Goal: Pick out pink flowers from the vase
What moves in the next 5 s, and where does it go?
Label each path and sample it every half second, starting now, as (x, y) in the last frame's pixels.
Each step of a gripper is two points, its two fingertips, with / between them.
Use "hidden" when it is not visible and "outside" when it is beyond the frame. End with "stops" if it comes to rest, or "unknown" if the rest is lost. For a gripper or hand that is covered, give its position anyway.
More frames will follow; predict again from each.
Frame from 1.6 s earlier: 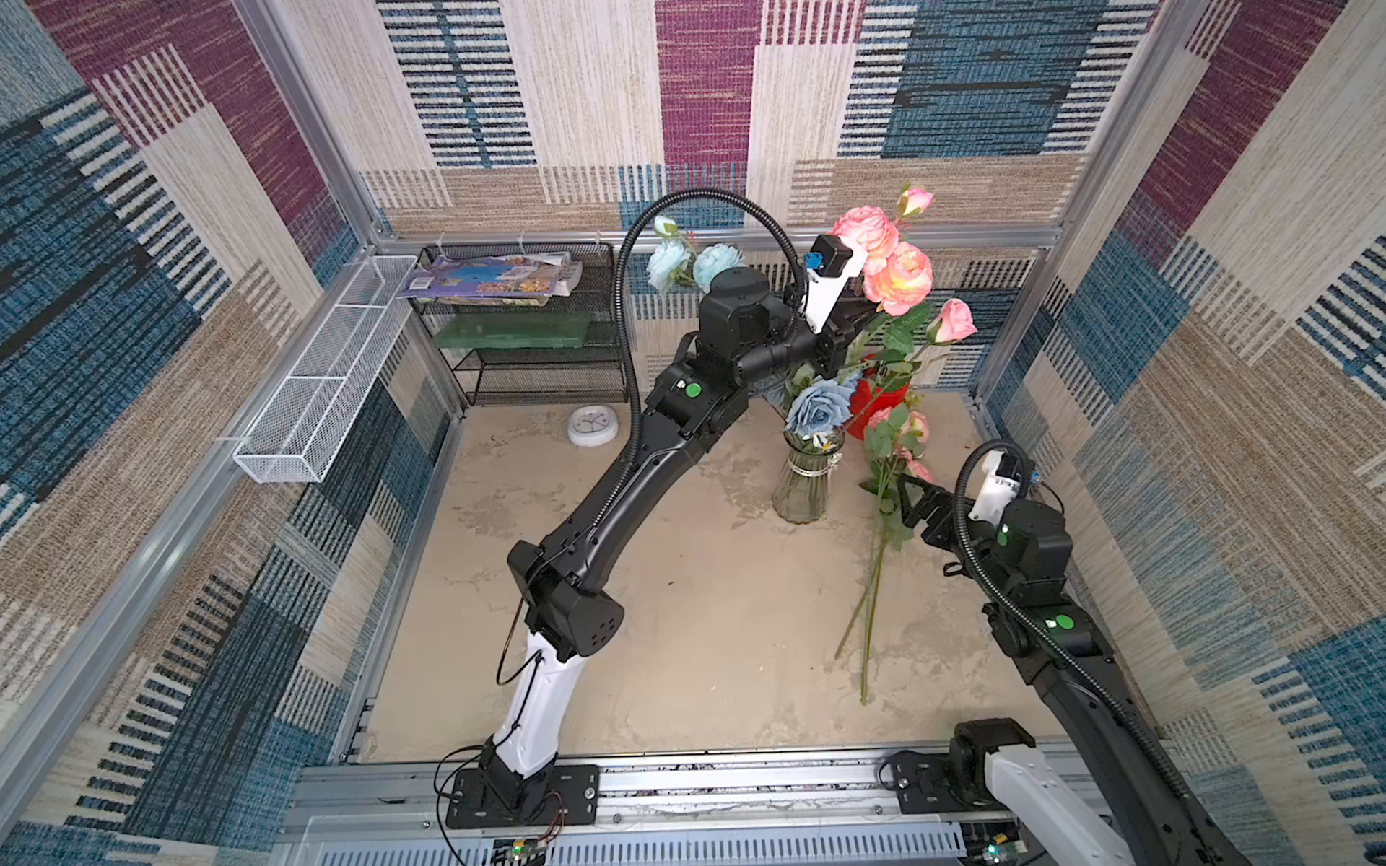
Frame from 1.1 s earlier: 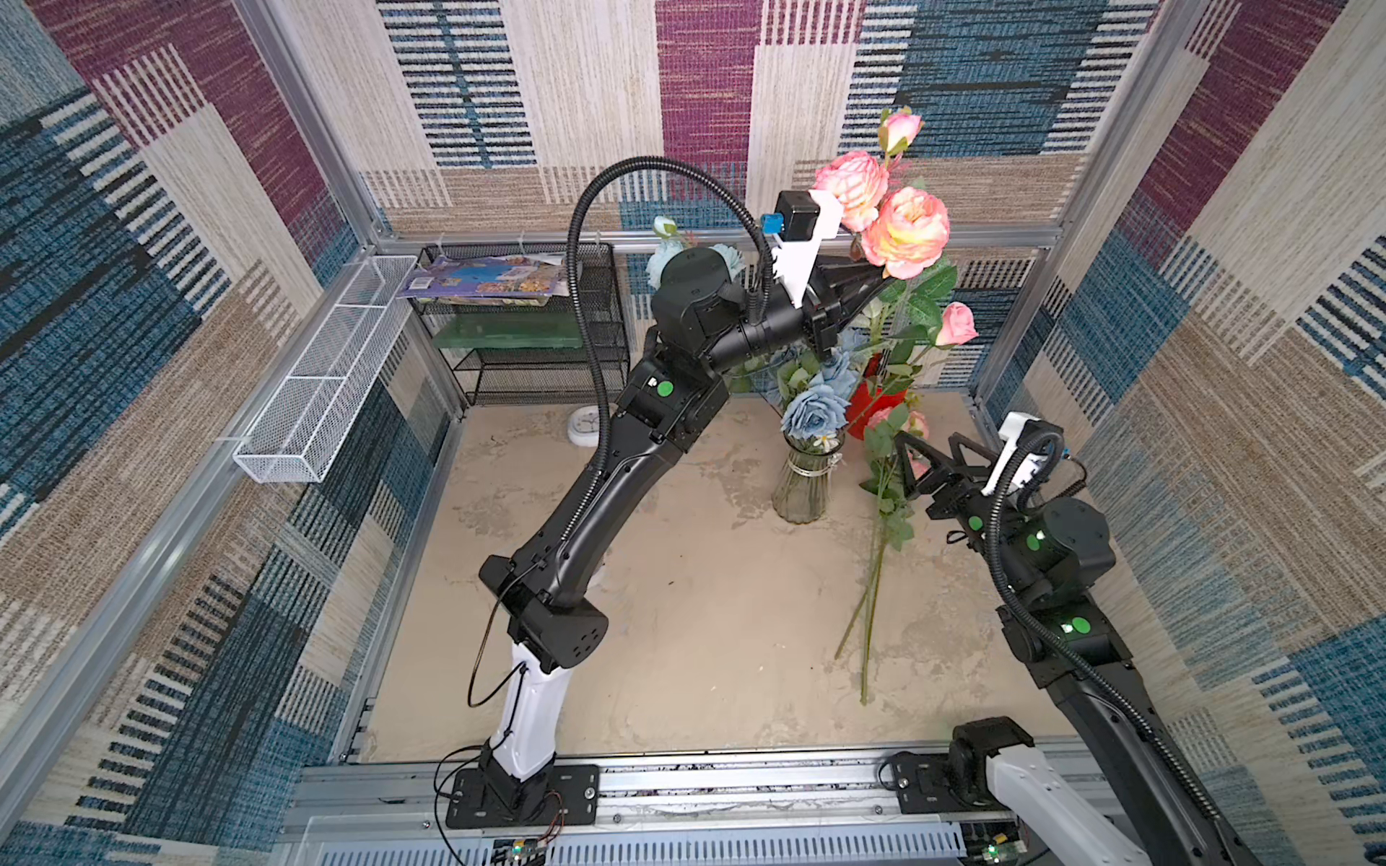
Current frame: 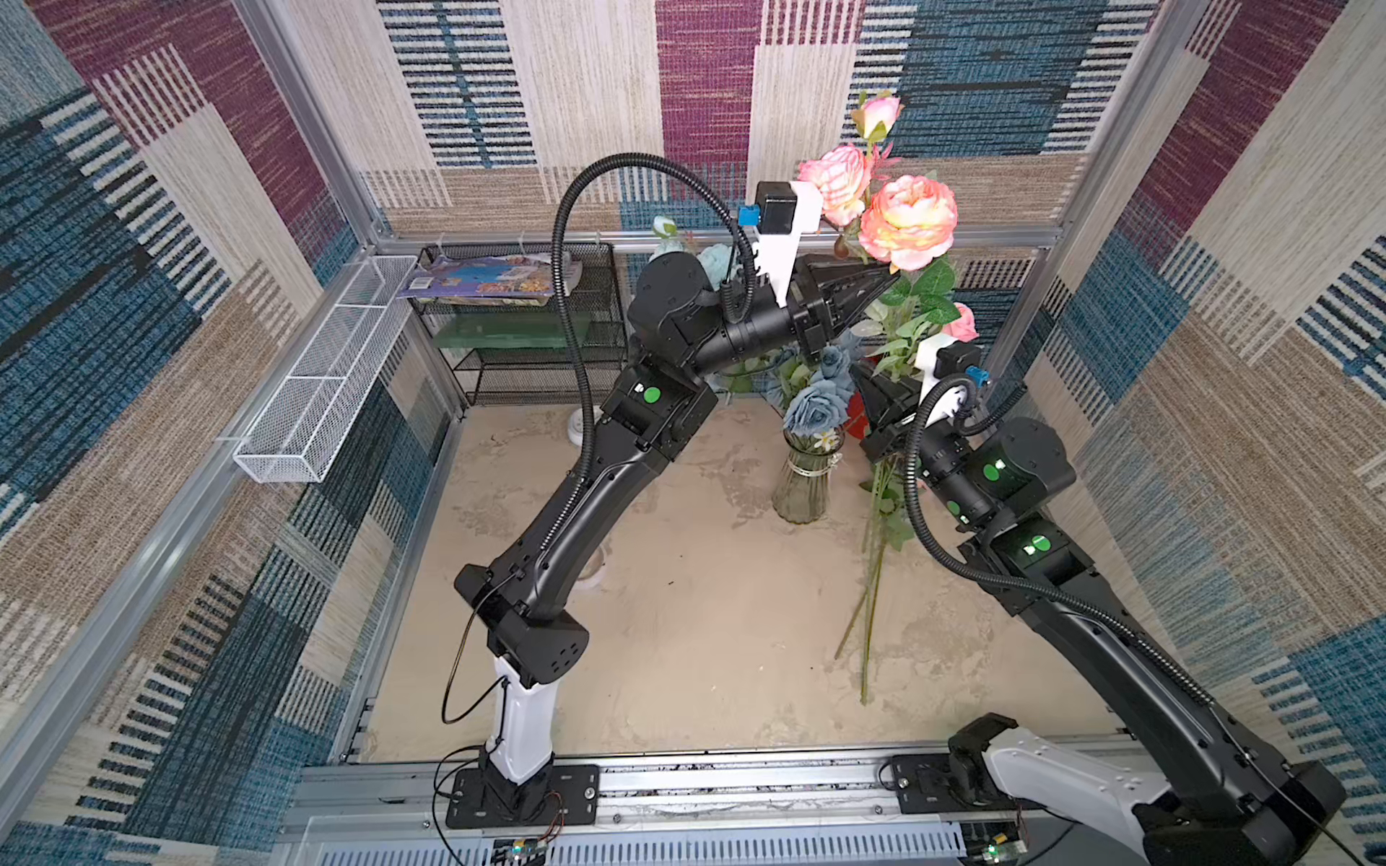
pink multi-bloom flower stem: (890, 266) (935, 342) (979, 419) (971, 471) (930, 519) (910, 516) stops
robot's left gripper: (893, 267)/(897, 271) (838, 323)/(883, 362) (800, 363)/(848, 403) (787, 381)/(835, 419) (778, 394)/(827, 432) (774, 403)/(822, 440) (790, 412)/(836, 456) (885, 426)/(931, 481) (870, 378)/(920, 413) (857, 391)/(889, 411) (885, 386)/(887, 387)
robot's right gripper: (860, 364)/(863, 363) (895, 397)/(898, 397) (934, 479)/(936, 480) (931, 526)/(933, 527) (911, 554)/(913, 555) (898, 532)/(914, 540) (900, 502)/(953, 529) (923, 499)/(975, 525) (962, 509)/(1015, 540) (956, 519)/(1009, 550) (955, 519)/(1008, 551)

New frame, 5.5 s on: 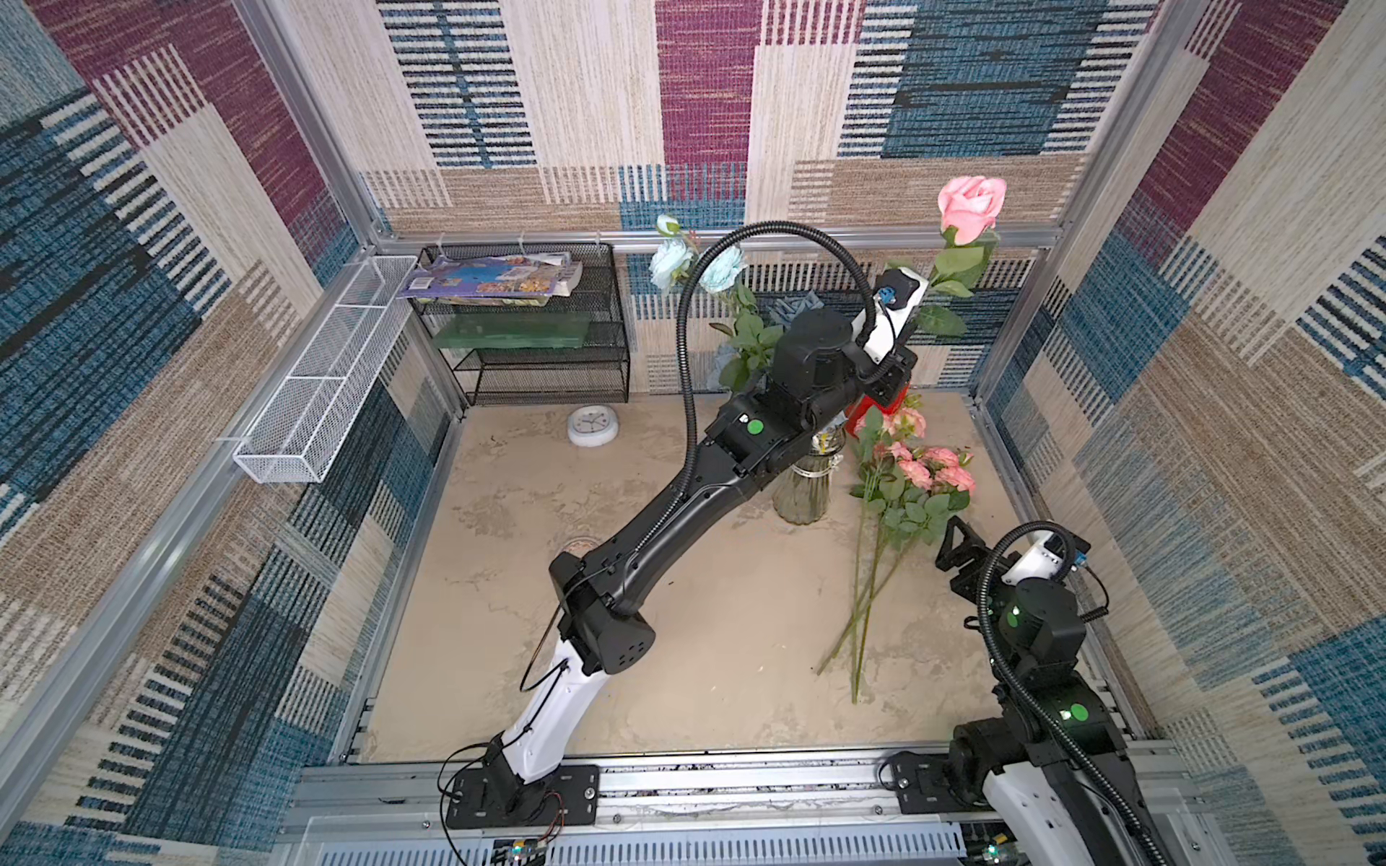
single pale pink rose: (927, 297) (927, 253) (895, 328) (851, 435) (798, 441) (793, 445) (818, 443) (894, 429) (905, 434) (929, 451) (903, 508)
robot's left gripper: (912, 324)/(914, 325) (924, 268)/(926, 270) (902, 401)/(903, 403) (856, 475)/(857, 477) (811, 469)/(812, 469) (812, 479)/(813, 480) (813, 483)/(813, 484) (810, 473)/(815, 479) (765, 463)/(782, 478) (747, 467)/(770, 486) (746, 471)/(768, 489)
robot's right gripper: (957, 522)/(1010, 553) (954, 523)/(1005, 551) (916, 516)/(962, 533) (883, 508)/(917, 514) (808, 543)/(826, 518) (780, 535)/(795, 523) (779, 532)/(782, 530) (780, 532)/(782, 531) (818, 507)/(820, 506) (907, 473)/(909, 474) (897, 507)/(899, 508)

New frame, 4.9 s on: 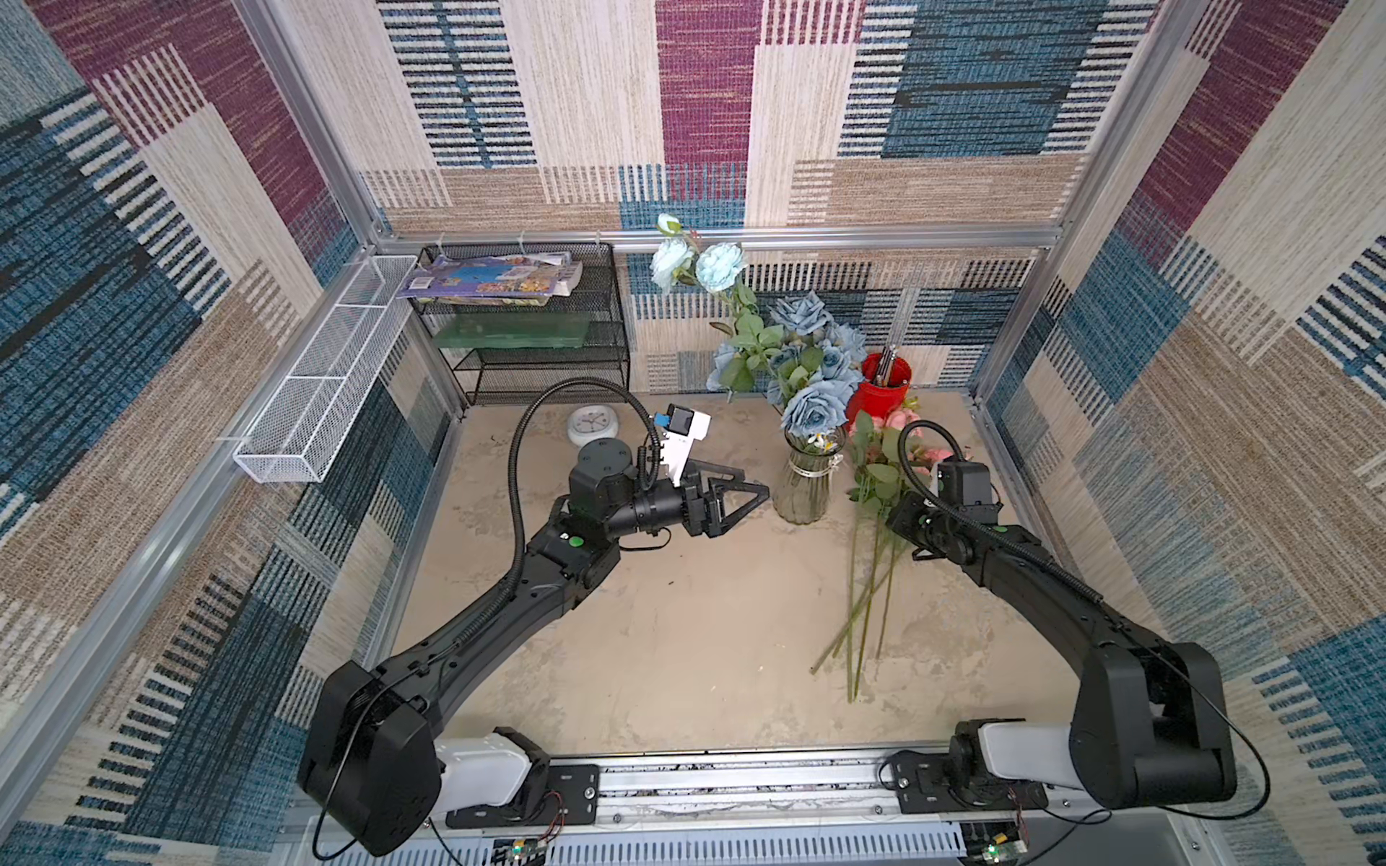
robot's left gripper: (746, 471)/(768, 488) (743, 478)/(765, 494) (743, 480)/(765, 496) (657, 467)/(690, 459) (508, 489)/(563, 462) (500, 521)/(559, 515) (522, 534)/(576, 530) (524, 519)/(577, 516) stops
robot's right gripper: (900, 502)/(902, 503) (903, 513)/(906, 514) (898, 499)/(907, 505) (872, 453)/(923, 476) (893, 469)/(942, 492) (922, 483)/(981, 500) (935, 498)/(991, 517) (903, 498)/(957, 506) stops

